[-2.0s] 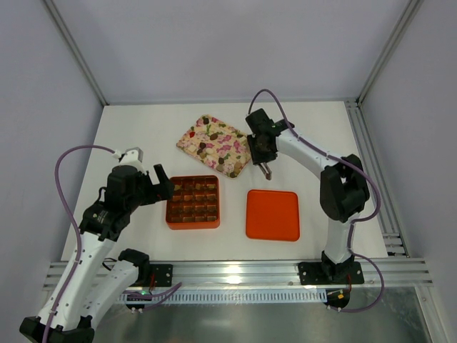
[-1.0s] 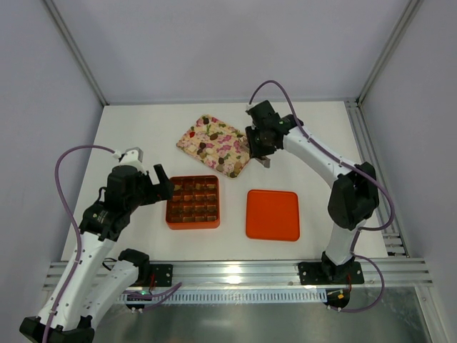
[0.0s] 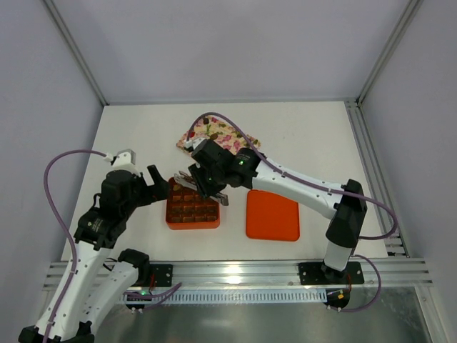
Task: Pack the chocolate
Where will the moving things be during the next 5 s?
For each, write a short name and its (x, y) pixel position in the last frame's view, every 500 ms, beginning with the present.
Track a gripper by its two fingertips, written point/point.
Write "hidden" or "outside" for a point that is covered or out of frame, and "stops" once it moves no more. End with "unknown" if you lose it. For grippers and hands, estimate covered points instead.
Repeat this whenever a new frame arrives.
metal tongs: (201, 189) (194, 201) (193, 200) (193, 193) (241, 159) (257, 148) (258, 147) (258, 149) (260, 148) (243, 166) (217, 191)
caramel-brown chocolate: (179, 178) (176, 188) stops
dark chocolate: (251, 140) (251, 140) (251, 140) (251, 140) hidden hidden hidden hidden (251, 135) (228, 150) (196, 177)
robot's right gripper: (200, 194)/(206, 190) (193, 204)/(199, 200) (191, 205)/(198, 200) (194, 195)/(202, 190) (238, 159)/(247, 156) (252, 154)/(261, 153) (253, 154)/(261, 153) (254, 155)/(259, 154) (258, 151)/(263, 151) (237, 169)/(242, 167) (213, 199)/(218, 196)

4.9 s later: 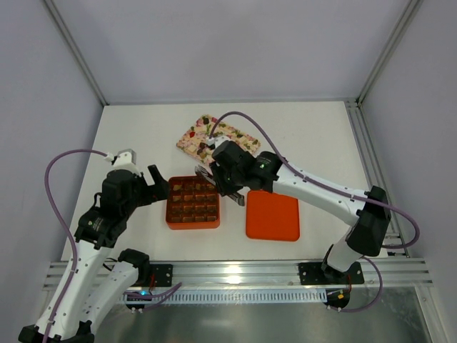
metal tongs: (220, 186) (210, 205) (209, 204) (210, 201) (217, 181) (246, 144) (250, 143) (252, 144) (252, 144) stops
dark chocolate: (199, 171) (190, 191) stops
robot's right gripper: (219, 189)/(224, 186) (208, 208)/(213, 205) (206, 208)/(212, 204) (205, 209)/(212, 204) (216, 182)/(224, 178) (245, 146)/(254, 145) (246, 149)/(255, 147) (248, 151)/(258, 149) stops

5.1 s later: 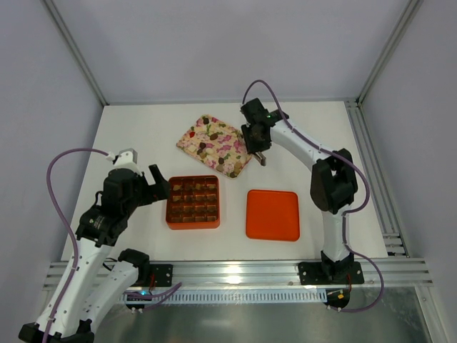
metal tongs: (253, 148) (253, 149) (246, 151) (229, 174) (222, 190) (220, 200) (219, 202) (220, 201) (231, 176) (240, 161) (245, 149)
white chocolate: (243, 136) (241, 136) (229, 140) (209, 162) (201, 178) (200, 187) (200, 191) (200, 197) stops
robot's right gripper: (251, 153)/(258, 152) (251, 154)/(257, 153) (243, 155)/(250, 153) (224, 175)/(230, 172) (221, 196)/(227, 193) (217, 204)/(223, 200) (215, 206)/(223, 201) (215, 206)/(224, 200) (230, 178)/(240, 174) (250, 159)/(260, 157) (243, 148)/(252, 147)

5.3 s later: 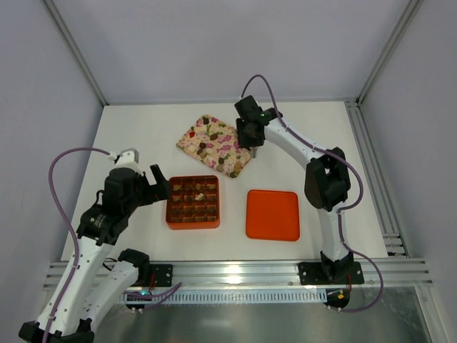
metal tongs: (248, 141) (248, 143) (247, 145) (249, 148) (249, 151) (247, 152) (245, 152) (238, 160) (232, 183) (231, 198) (231, 205)
dark round chocolate: hidden hidden hidden hidden hidden hidden hidden (223, 147) (213, 168) (211, 184) (211, 192)
robot's right gripper: (243, 147)/(252, 146) (242, 146)/(251, 145) (243, 146)/(251, 145) (245, 149)/(252, 148) (246, 155)/(253, 153) (243, 159)/(250, 157) (239, 158)/(247, 157) (234, 163)/(241, 161) (229, 187)/(236, 184) (228, 204)/(235, 200) (228, 210)/(235, 205)

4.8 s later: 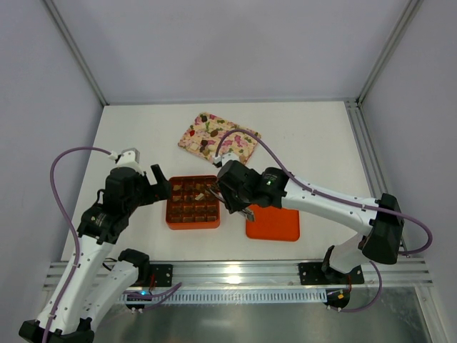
metal tongs: (231, 204) (230, 207) (233, 204) (277, 160) (298, 141) (298, 143) stops
orange square lid: (273, 215) (273, 215) (273, 215) (273, 215) (273, 215) (273, 215) (273, 215) (273, 215) (272, 214) (271, 209) (269, 204)
robot's left gripper: (144, 189)/(170, 184) (144, 189)/(170, 184) (144, 189)/(170, 184) (145, 190)/(170, 184) (146, 190)/(171, 184) (147, 190)/(172, 185) (147, 190)/(172, 185) (147, 190)/(172, 185) (170, 188)/(192, 185) (210, 186)/(233, 188) (225, 190)/(247, 190)
robot's right gripper: (227, 206)/(235, 201) (228, 210)/(236, 206) (230, 205)/(239, 200) (282, 151)/(292, 152) (293, 143)/(303, 146) (290, 147)/(304, 149) (289, 149)/(309, 153) (301, 162)/(317, 167) (295, 208)/(305, 211) (293, 207)/(294, 207) (295, 205)/(295, 205)

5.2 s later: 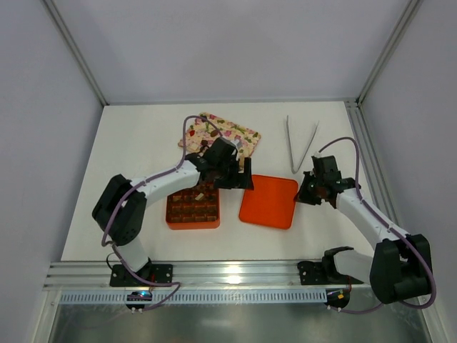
orange compartment box: (193, 202) (193, 202) (193, 202) (193, 202) (193, 202) (193, 202) (193, 202) (193, 202) (194, 202) (205, 202) (216, 202)
orange square lid: (268, 202) (269, 198) (268, 195) (268, 194) (253, 183) (247, 182) (246, 182) (249, 172) (249, 162) (236, 172) (233, 174)
caramel-brown chocolate: hidden hidden hidden hidden (177, 187) (177, 187) (177, 187) (177, 187) (178, 187) (188, 187) (198, 187)
robot's left gripper: (232, 187)/(253, 188) (238, 191)/(258, 191) (256, 190)/(258, 190) (254, 189)/(255, 189) (238, 181)/(239, 180) (231, 178)/(232, 177) (218, 185)/(233, 172) (167, 166)/(186, 153) (150, 201)/(158, 193) (173, 206)/(180, 198) (175, 200)/(183, 190)
robot's right gripper: (296, 199)/(296, 199) (297, 196)/(297, 196) (297, 194)/(297, 194) (279, 190)/(293, 190) (245, 210)/(262, 196) (244, 200)/(251, 190) (248, 188)/(248, 187) (250, 182)/(251, 181) (247, 166)/(248, 166) (240, 172)/(240, 173) (238, 178)/(238, 178)

